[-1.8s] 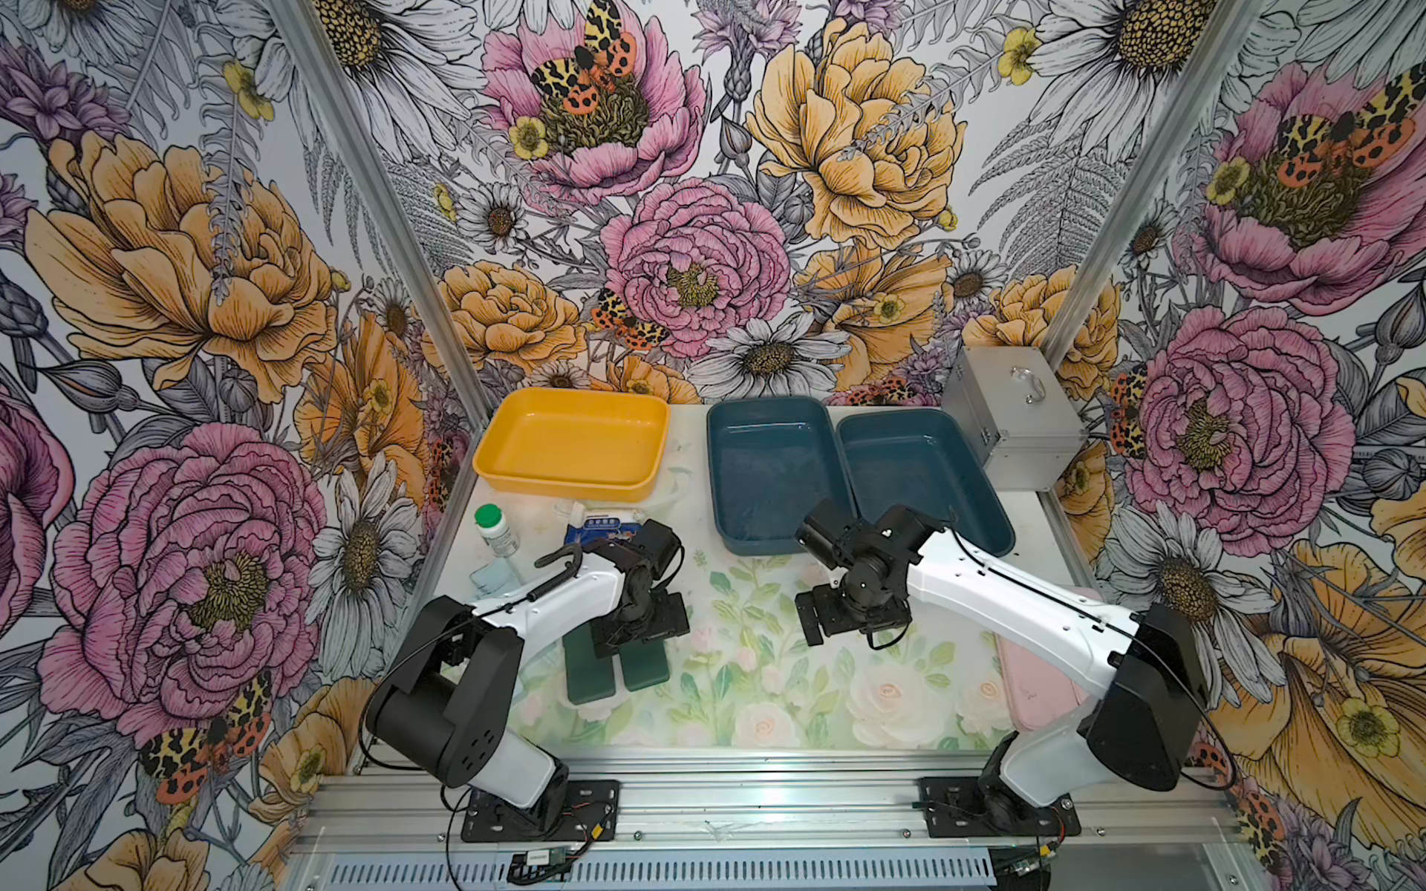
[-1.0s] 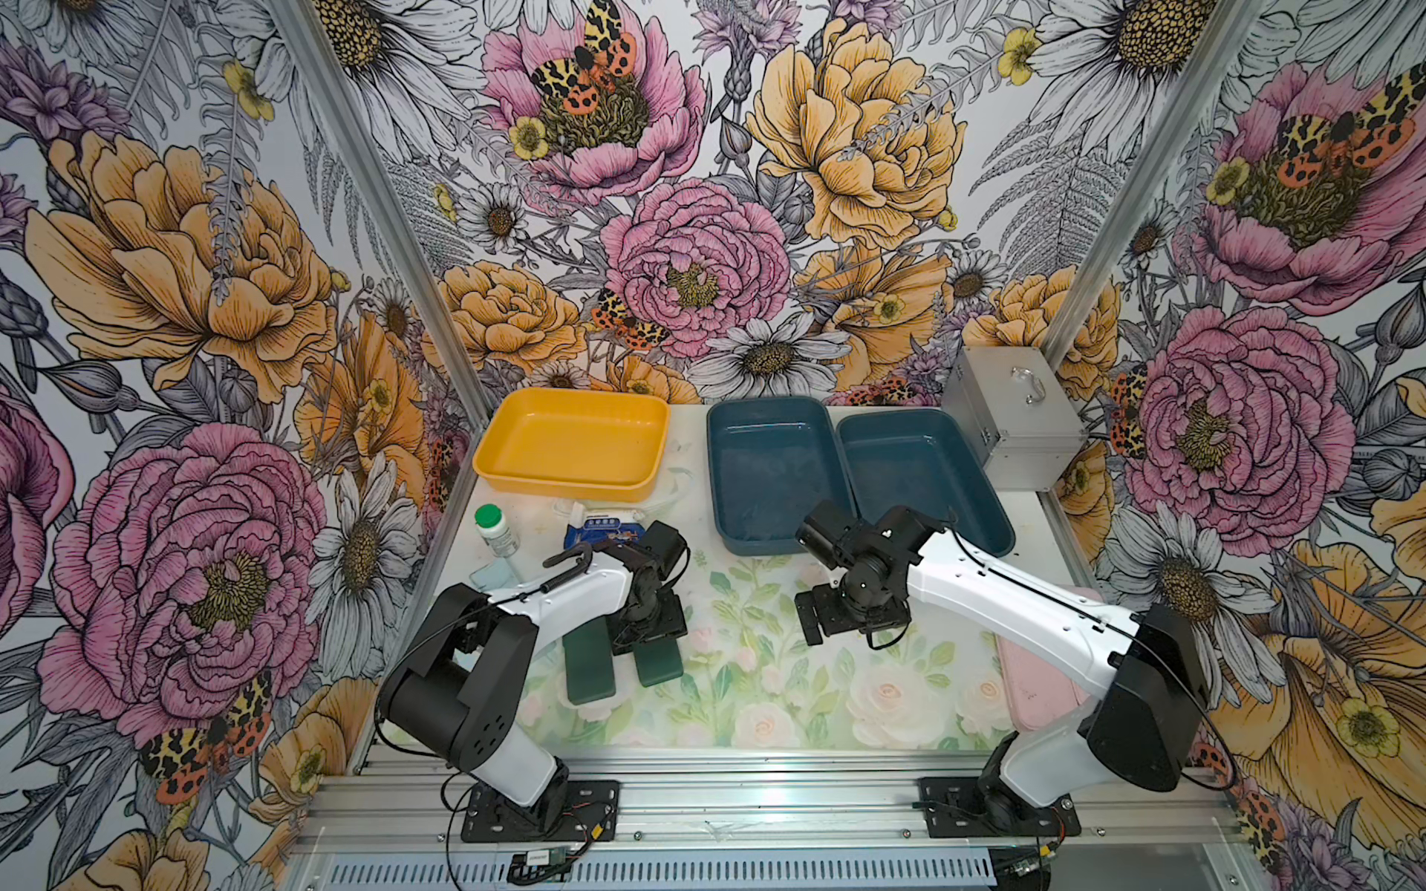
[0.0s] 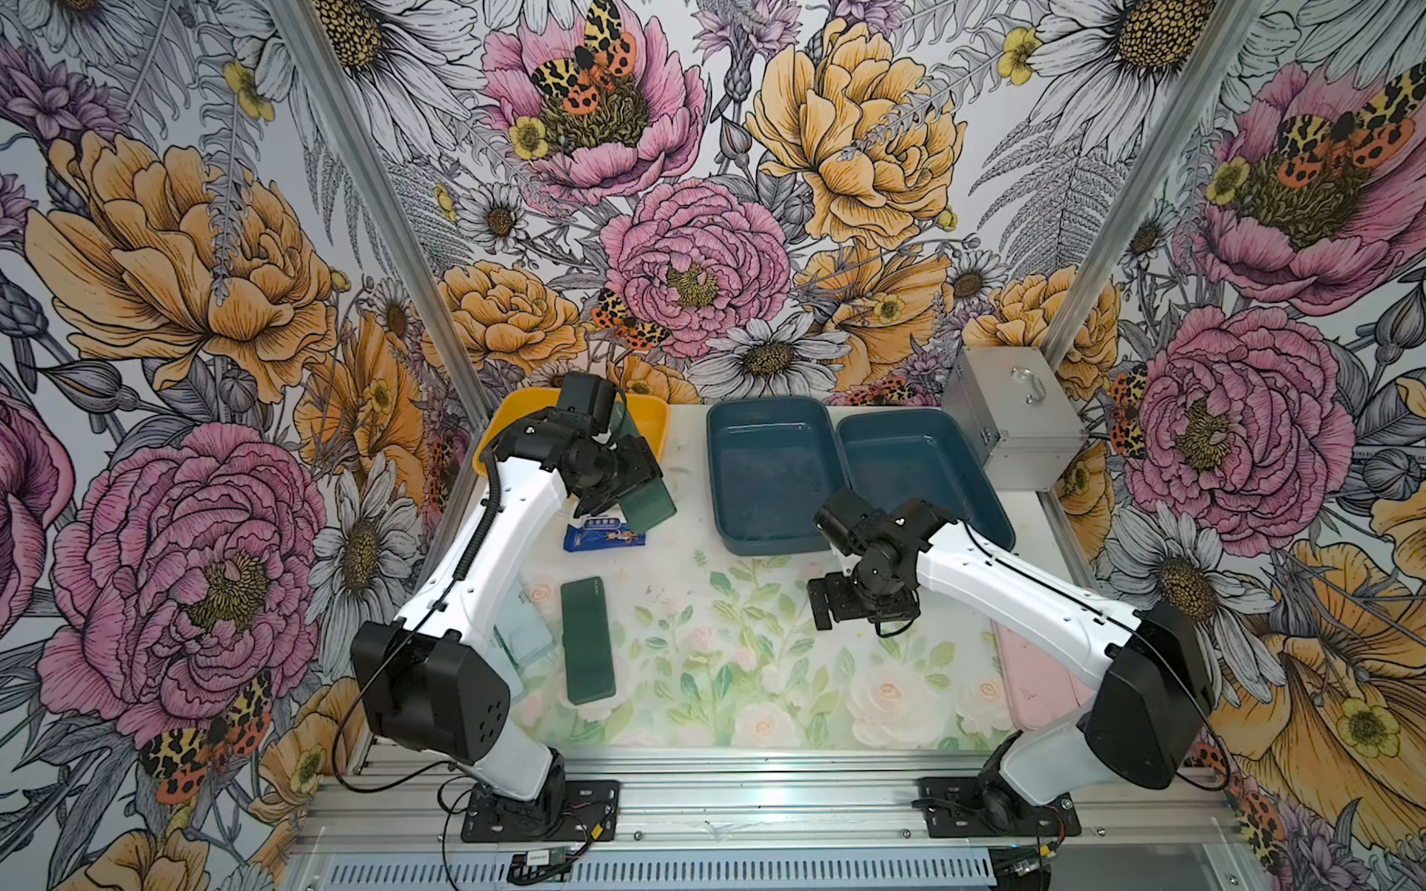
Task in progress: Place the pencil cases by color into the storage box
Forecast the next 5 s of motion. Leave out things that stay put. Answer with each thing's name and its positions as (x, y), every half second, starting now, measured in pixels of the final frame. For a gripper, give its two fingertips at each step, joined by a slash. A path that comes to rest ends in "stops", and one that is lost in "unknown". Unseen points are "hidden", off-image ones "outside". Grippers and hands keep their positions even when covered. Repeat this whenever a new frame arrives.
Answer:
dark green pencil case: (628, 481) (630, 403) (623, 408) (607, 410) (600, 421) (601, 431) stops
robot's left gripper: (623, 495)/(660, 473) (633, 411)/(661, 386) (626, 428)/(642, 399) (616, 421)/(622, 388) (608, 437)/(612, 404) (606, 449)/(611, 404) (594, 435)/(611, 388) (583, 553)/(626, 512) (569, 615)/(624, 585) (558, 609)/(615, 590) (558, 617)/(615, 601)
robot's right gripper: (819, 623)/(880, 616) (824, 626)/(885, 620) (824, 621)/(885, 618) (826, 619)/(887, 619) (822, 603)/(883, 606) (824, 602)/(885, 607) (830, 608)/(891, 612) (839, 621)/(900, 621) (840, 626)/(901, 625) (845, 633)/(906, 632) (846, 639)/(907, 638)

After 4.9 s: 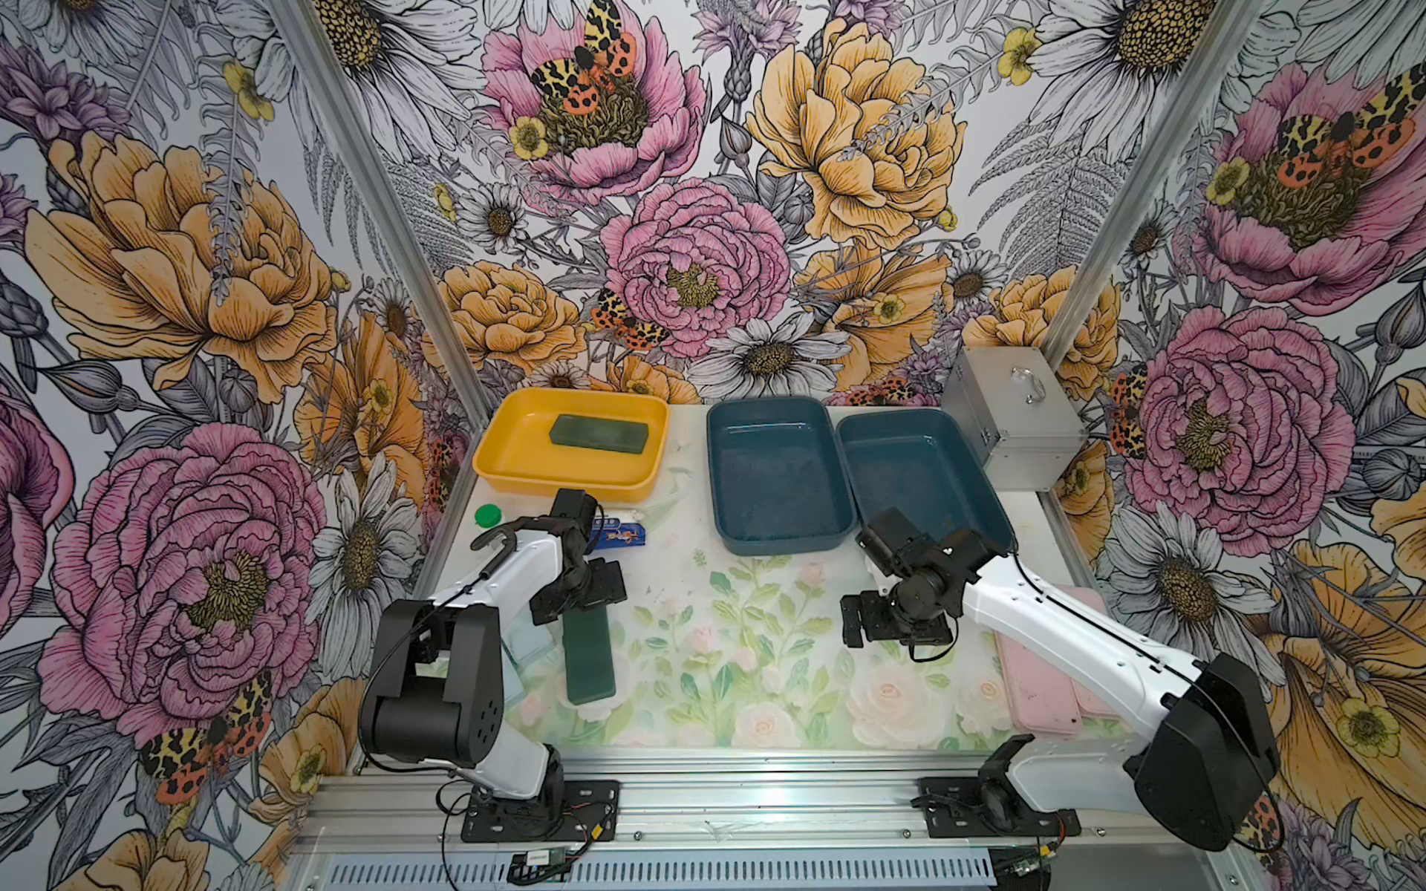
dark green pencil case: (586, 639) (589, 640) (592, 641) (596, 619) (607, 501) (609, 438) (600, 433) (592, 441) (597, 455) stops
robot's left gripper: (558, 615)/(614, 599) (559, 623)/(615, 607) (568, 622)/(615, 609) (569, 619)/(610, 604) (580, 465)/(615, 439) (587, 433)/(609, 402) (580, 436)/(592, 403) (574, 449)/(583, 417) (575, 468)/(584, 435) (571, 469)/(583, 425) (565, 432)/(580, 384)
robot's right gripper: (846, 639)/(907, 637) (840, 642)/(900, 638) (813, 630)/(869, 620) (810, 630)/(865, 618) (790, 619)/(844, 606) (740, 553)/(791, 539) (734, 537)/(784, 523) (736, 536)/(787, 524) (739, 532)/(791, 523) (747, 545)/(800, 537) (748, 548)/(801, 539)

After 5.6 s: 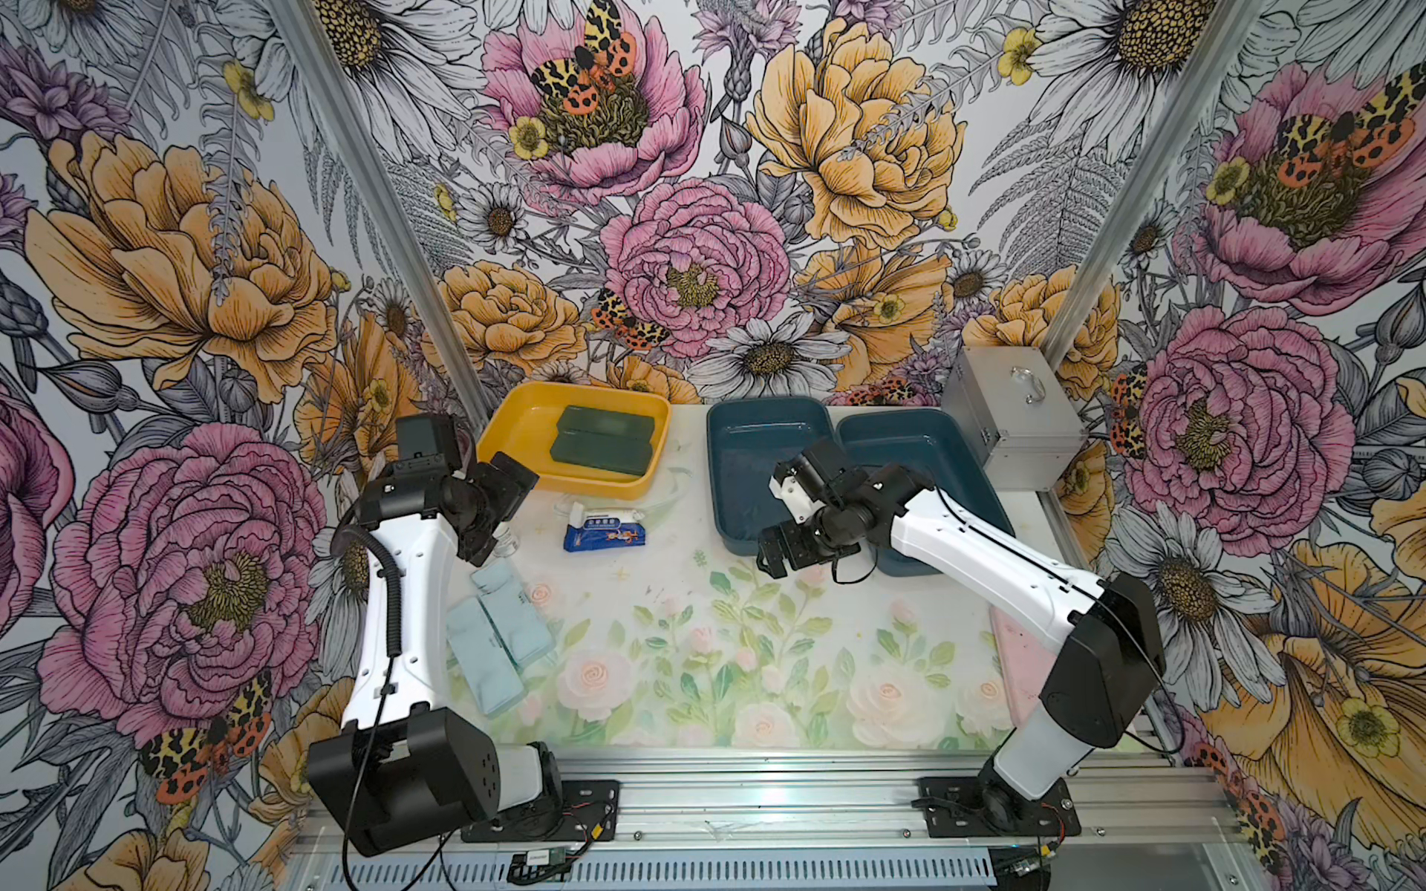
light blue pencil case: (513, 613) (513, 613) (513, 613) (513, 613) (513, 612) (522, 607) (527, 604) (535, 607) (573, 615) (629, 569) (709, 494)
robot's left gripper: (496, 536)/(532, 481) (487, 642)/(534, 591) (488, 646)/(537, 599) (491, 650)/(540, 608) (497, 631)/(544, 592) (507, 631)/(554, 593) (522, 642)/(563, 601) (534, 643)/(560, 612) (567, 646)/(599, 616) (627, 603)/(665, 582) (711, 512)/(748, 504)
robot's right gripper: (759, 566)/(811, 550) (752, 582)/(805, 564) (741, 568)/(797, 553) (744, 567)/(802, 555) (750, 568)/(809, 557) (755, 576)/(815, 564) (758, 578)/(818, 567) (768, 580)/(826, 569) (779, 567)/(836, 559) (790, 549)/(846, 545) (819, 524)/(879, 528)

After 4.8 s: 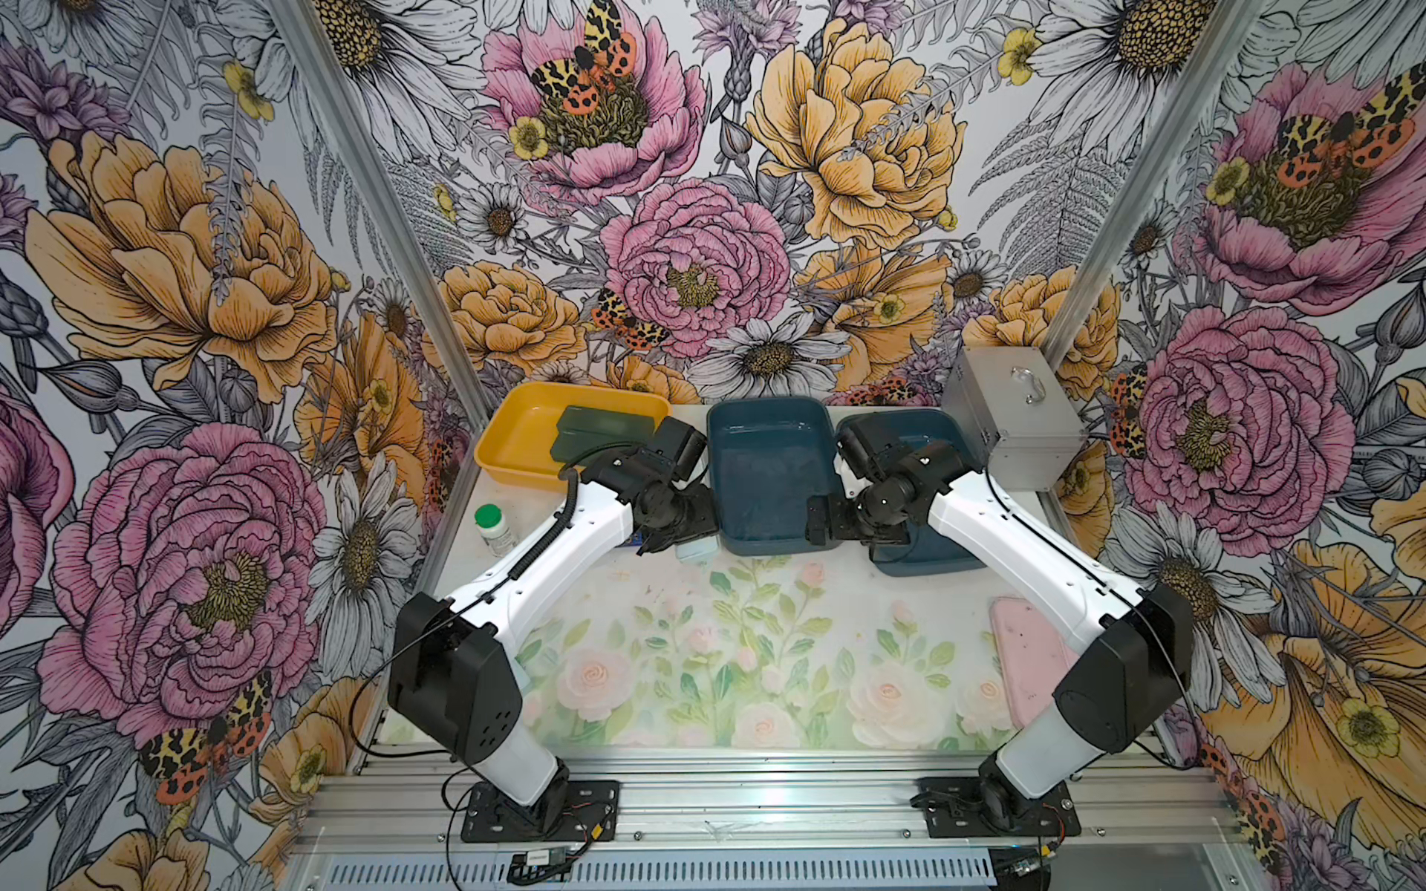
light blue pencil case: (680, 510) (753, 470) (728, 468) (703, 466) (700, 470) (704, 476) stops
teal storage box: (778, 474) (778, 474) (761, 475) (745, 476) (740, 477) stops
robot's left gripper: (679, 537)/(717, 525) (746, 497)/(780, 490) (741, 498)/(773, 489) (691, 493)/(724, 485) (694, 507)/(725, 501) (693, 502)/(740, 494) (690, 464)/(742, 450) (568, 579)/(617, 540) (492, 649)/(530, 595) (462, 661)/(511, 616) (459, 653)/(509, 611)
robot's right gripper: (808, 535)/(866, 536) (840, 523)/(899, 530) (882, 525)/(943, 537) (887, 525)/(946, 539) (888, 527)/(947, 542) (891, 535)/(951, 551) (881, 536)/(939, 552) (849, 539)/(904, 549) (774, 566)/(826, 558) (753, 578)/(800, 560) (751, 575)/(799, 558)

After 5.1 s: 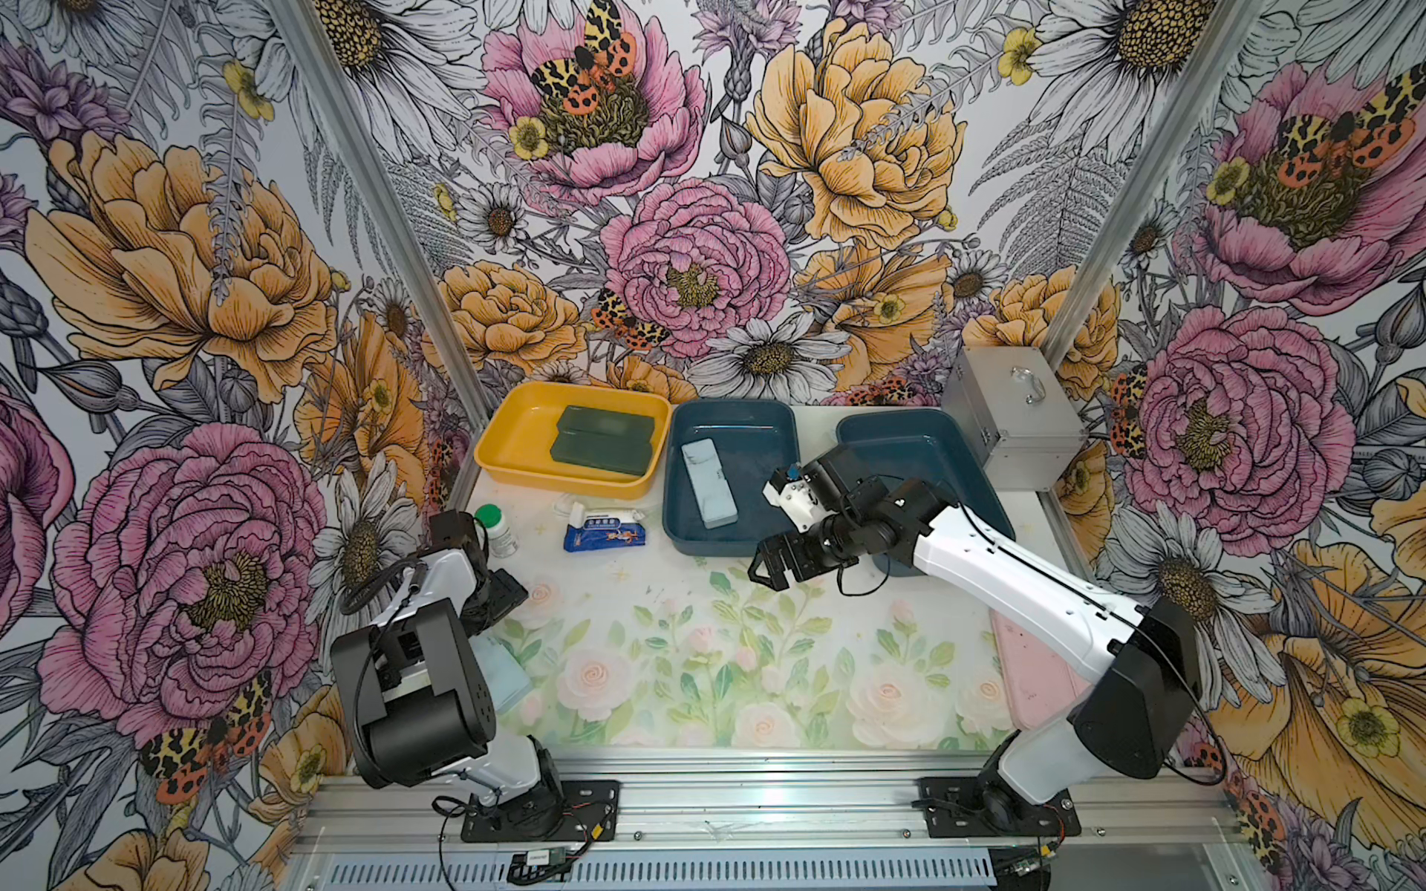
light blue pencil case: (479, 655) (479, 655) (493, 649) (517, 635) (518, 636) (520, 637) (523, 637) (537, 630) (591, 580) (686, 495) (746, 463)
robot's left gripper: (458, 649)/(508, 608) (450, 647)/(499, 605) (462, 651)/(505, 613) (495, 626)/(529, 599) (560, 594)/(600, 562) (498, 630)/(545, 587) (495, 630)/(545, 594) (516, 625)/(548, 604) (562, 582)/(596, 562) (681, 463)/(712, 445) (737, 452)/(761, 435)
robot's right gripper: (751, 575)/(799, 558) (748, 572)/(796, 556) (746, 569)/(795, 554) (746, 570)/(795, 555) (769, 547)/(818, 537) (771, 546)/(820, 535) (779, 567)/(826, 553) (780, 564)/(828, 551) (786, 560)/(834, 549) (823, 532)/(875, 534) (839, 528)/(892, 533)

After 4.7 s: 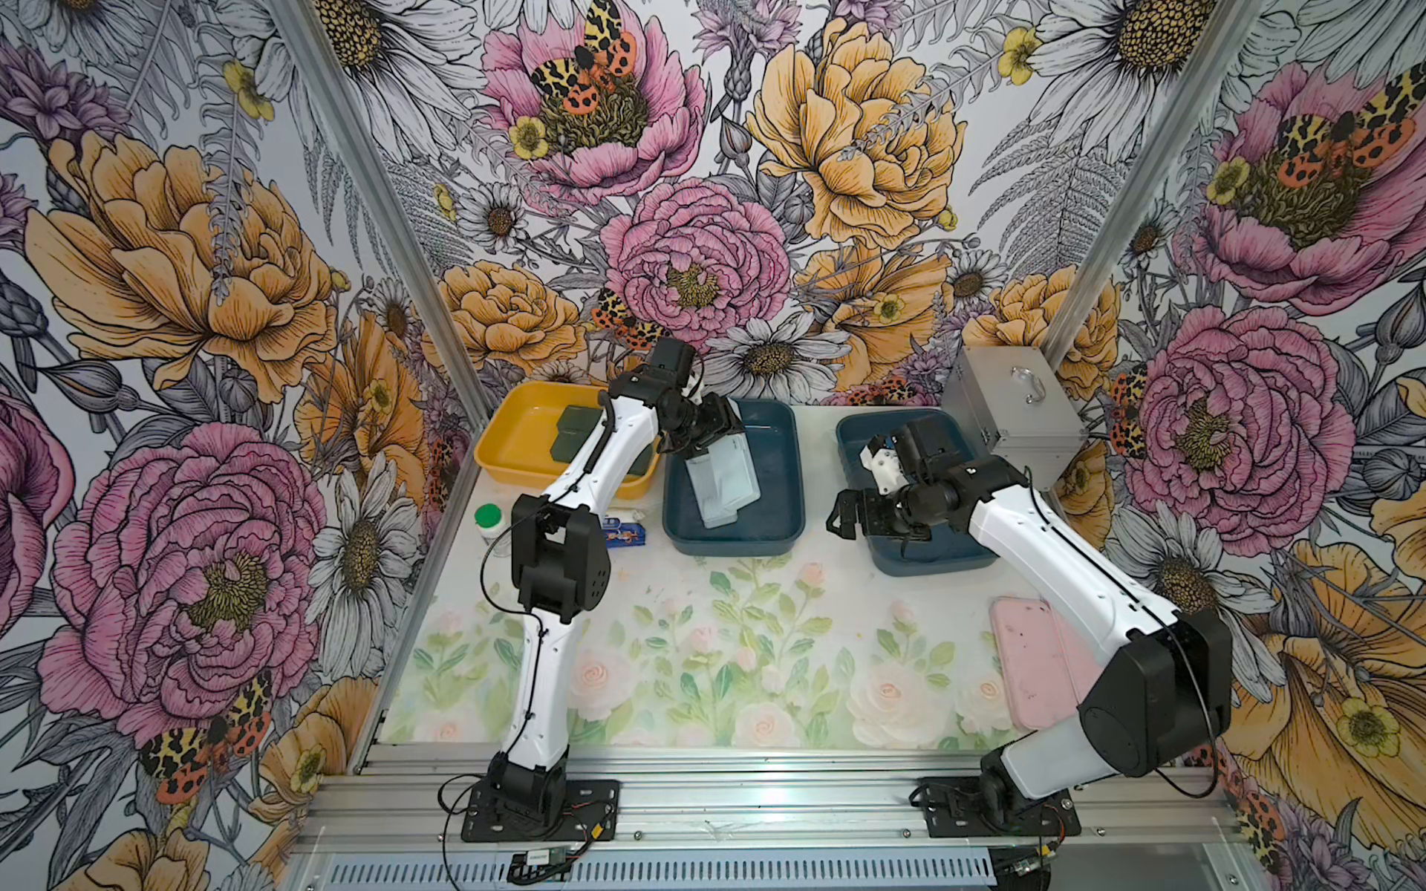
light blue pencil case: (729, 459) (746, 471) (746, 487) stops
teal storage box: (922, 490) (922, 490) (922, 490) (922, 490) (922, 490) (922, 490) (922, 490) (922, 490) (922, 490) (922, 490) (891, 494)
robot's left gripper: (716, 446)/(743, 429) (737, 465)/(762, 449) (732, 483)/(759, 468) (726, 484)/(764, 463) (737, 452)/(757, 440) (734, 468)/(772, 454) (715, 502)/(770, 493) (696, 511)/(752, 503) (678, 504)/(733, 494) (673, 514)/(728, 503) (660, 520)/(717, 509)
robot's right gripper: (828, 526)/(880, 529) (845, 534)/(899, 540) (851, 540)/(907, 547) (855, 549)/(911, 556) (861, 546)/(917, 554) (915, 534)/(973, 558) (944, 543)/(1002, 577) (962, 489)/(1014, 516) (932, 489)/(974, 500) (885, 507)/(908, 511) (829, 489)/(849, 493)

